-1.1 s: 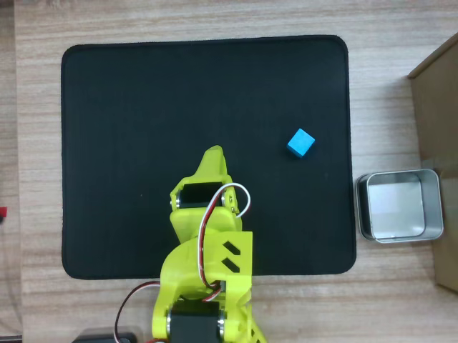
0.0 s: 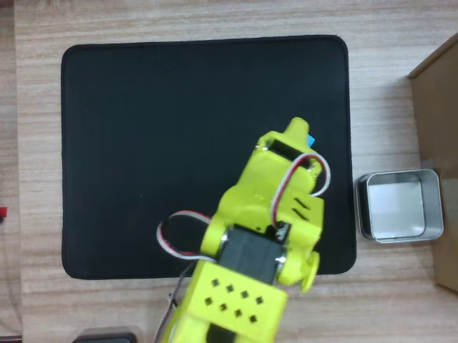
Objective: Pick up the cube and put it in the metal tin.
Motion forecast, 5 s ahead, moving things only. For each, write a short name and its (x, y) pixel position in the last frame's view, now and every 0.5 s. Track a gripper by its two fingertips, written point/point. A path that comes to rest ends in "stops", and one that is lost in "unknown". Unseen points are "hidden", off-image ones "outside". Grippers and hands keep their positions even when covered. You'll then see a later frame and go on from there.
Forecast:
blue cube: (301, 143) hidden hidden hidden (348, 123) (418, 174) (404, 196) (396, 189) hidden (396, 189) (396, 189)
gripper: (283, 147)/(296, 125) (299, 163)/(319, 131) (299, 149)/(315, 123) (297, 144)/(302, 134) (343, 129)/(351, 119) (422, 180)/(432, 172) (405, 209)/(415, 202) (410, 211)/(455, 184) (402, 134)/(430, 108) (268, 117)/(271, 97) (210, 146)/(209, 140)

